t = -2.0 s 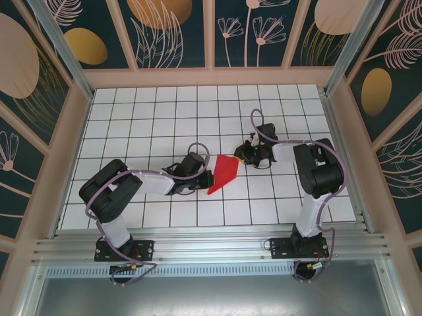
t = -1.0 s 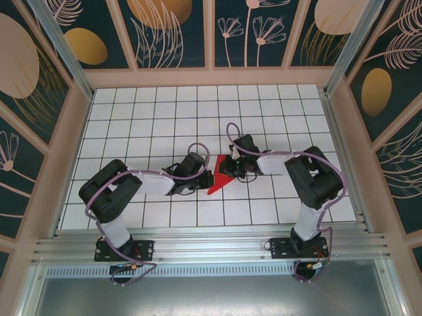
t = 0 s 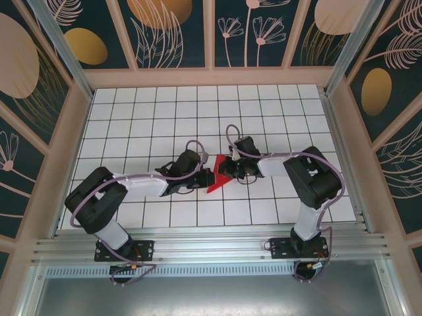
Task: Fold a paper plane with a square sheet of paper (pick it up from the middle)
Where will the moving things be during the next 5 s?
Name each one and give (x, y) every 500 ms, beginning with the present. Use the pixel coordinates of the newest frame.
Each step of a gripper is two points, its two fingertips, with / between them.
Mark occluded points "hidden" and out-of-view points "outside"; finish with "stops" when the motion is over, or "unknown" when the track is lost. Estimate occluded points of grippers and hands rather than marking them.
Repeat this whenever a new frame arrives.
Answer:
robot's left gripper: (214, 179)/(214, 179) (214, 186)/(214, 186) (213, 188)/(213, 188) (212, 192)/(212, 192) (210, 195)/(210, 195) (204, 199)/(205, 199) (216, 185)/(217, 185) (214, 189)/(214, 189) stops
robot's right gripper: (219, 172)/(220, 172) (219, 172)/(220, 172) (219, 172)/(220, 172) (219, 172)/(220, 172) (219, 172)/(220, 172) (219, 172)/(220, 172) (219, 172)/(220, 172) (219, 172)/(221, 172) (214, 181)/(215, 181) (215, 180)/(216, 180) (226, 169)/(227, 170)

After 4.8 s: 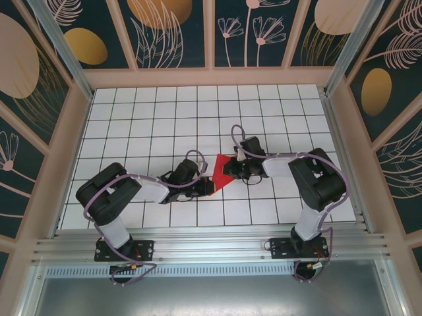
red folded paper: (224, 171) (224, 171) (224, 171) (219, 178) stops
robot's left gripper: (214, 189)/(214, 189) (214, 189)/(214, 189) (214, 190)/(214, 190) (209, 197)/(212, 196) (206, 186)/(210, 185) stops
robot's right gripper: (224, 172)/(225, 173) (227, 167)/(228, 167) (236, 155)/(238, 156) (241, 152)/(245, 154) (232, 180)/(241, 183) (227, 182)/(235, 186) (225, 181)/(232, 185) (224, 180)/(231, 184) (226, 178)/(233, 183) (225, 179)/(232, 183) (222, 179)/(229, 183)

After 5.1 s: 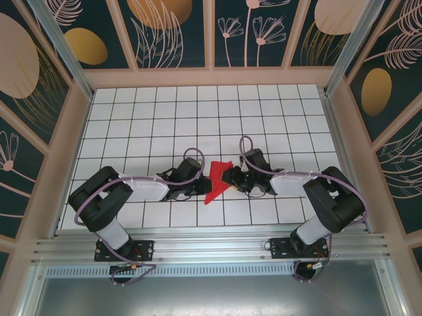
robot's left gripper: (207, 188)/(211, 187) (207, 188)/(211, 187) (206, 186)/(212, 185) (207, 179)/(211, 179) (213, 177)/(213, 177) (210, 181)/(210, 181) (211, 180)/(211, 180) (211, 181)/(211, 181) (212, 181)/(212, 181) (210, 185)/(210, 185) (210, 186)/(210, 186)
robot's right gripper: (222, 179)/(229, 183) (227, 179)/(234, 183) (226, 179)/(234, 183) (226, 179)/(234, 183) (226, 178)/(233, 183) (226, 178)/(234, 183) (225, 178)/(232, 184) (223, 175)/(230, 181) (220, 174)/(227, 180) (218, 173)/(222, 176) (216, 176)/(218, 177)

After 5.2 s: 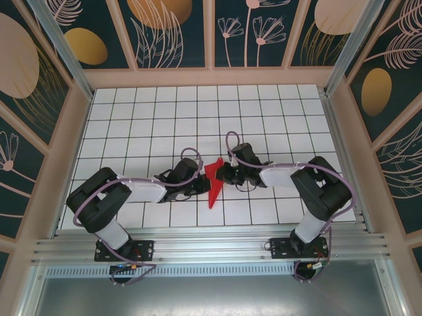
red folded paper: (215, 180) (225, 168) (234, 184) (219, 182) (214, 181) (214, 181) (215, 181) (216, 181) (216, 181) (217, 180) (219, 179)
robot's left gripper: (210, 185)/(210, 185) (201, 177)/(202, 177) (171, 172)/(173, 171) (161, 174)/(164, 172) (173, 179)/(177, 177) (190, 186)/(194, 184) (195, 186)/(200, 184) (200, 186)/(207, 183) (208, 183)/(214, 180) (215, 180)/(216, 180) (215, 179)/(215, 179)
robot's right gripper: (216, 176)/(217, 177) (226, 165)/(227, 165) (230, 175)/(232, 175) (204, 182)/(216, 178) (219, 177)/(223, 177) (220, 183)/(220, 184) (226, 186)/(226, 186) (227, 187)/(227, 187) (227, 187)/(227, 187) (226, 187)/(227, 187) (228, 183)/(233, 182)

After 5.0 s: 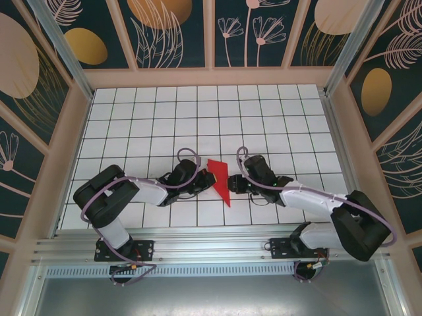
robot's left gripper: (215, 179)/(215, 179) (216, 178)/(216, 178) (216, 179)/(216, 179) (216, 178)/(216, 178) (207, 177)/(214, 173) (199, 173)/(205, 169) (210, 177)/(216, 174) (218, 176)/(224, 173) (220, 176)/(226, 173) (223, 178)/(229, 176) (224, 181)/(230, 178)
robot's right gripper: (229, 183)/(233, 182) (219, 196)/(227, 190) (219, 195)/(226, 189) (221, 193)/(224, 191) (222, 191)/(222, 191) (223, 189)/(223, 189) (224, 190)/(224, 190) (226, 192)/(226, 192) stops

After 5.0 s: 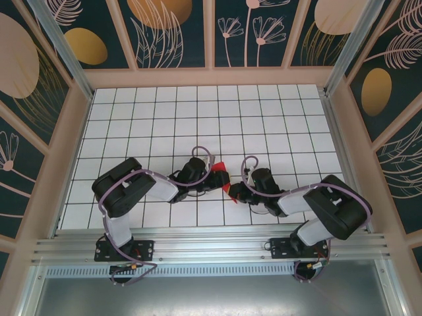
robot's right gripper: (228, 191)/(229, 191) (228, 188)/(234, 189) (232, 189)/(233, 190) (231, 188)/(231, 189) (231, 188)/(231, 188) (234, 188)/(237, 189) (228, 189)/(228, 190) (230, 193)/(230, 193) (231, 196)/(231, 196) (231, 199)/(232, 199) (232, 204)/(233, 204)

